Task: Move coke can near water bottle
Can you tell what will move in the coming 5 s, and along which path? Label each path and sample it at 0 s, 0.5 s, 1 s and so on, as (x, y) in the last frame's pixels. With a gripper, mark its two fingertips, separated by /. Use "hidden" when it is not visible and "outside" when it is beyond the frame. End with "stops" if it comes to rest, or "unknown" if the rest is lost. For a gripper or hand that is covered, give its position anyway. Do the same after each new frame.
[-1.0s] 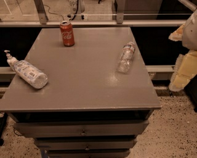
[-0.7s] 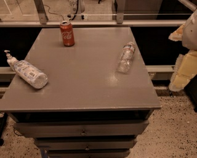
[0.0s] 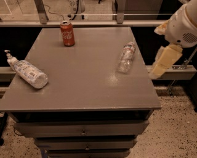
robot gripper with yellow fingers: (152, 77)/(153, 67) (123, 63)/(126, 55) (97, 51)/(101, 45) (85, 43)/(89, 37) (83, 43)/(87, 36) (76, 40)/(81, 33) (69, 36)/(74, 30) (64, 34)/(68, 28) (60, 34)/(65, 27) (61, 32)/(63, 27) (61, 31)/(63, 27)

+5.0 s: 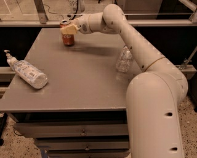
red coke can: (67, 33) (78, 30) (90, 29) (103, 30) (116, 31) (118, 33) (119, 34) (119, 35) stops
robot gripper with yellow fingers: (61, 31)/(63, 27) (72, 28)/(74, 24) (85, 28)/(86, 24) (97, 29)/(99, 25) (110, 30)/(111, 26) (113, 31)/(114, 27) (113, 33)/(115, 28) (112, 36)/(115, 29) (111, 39)/(115, 30) (124, 39)/(128, 33) (137, 40)/(140, 36)

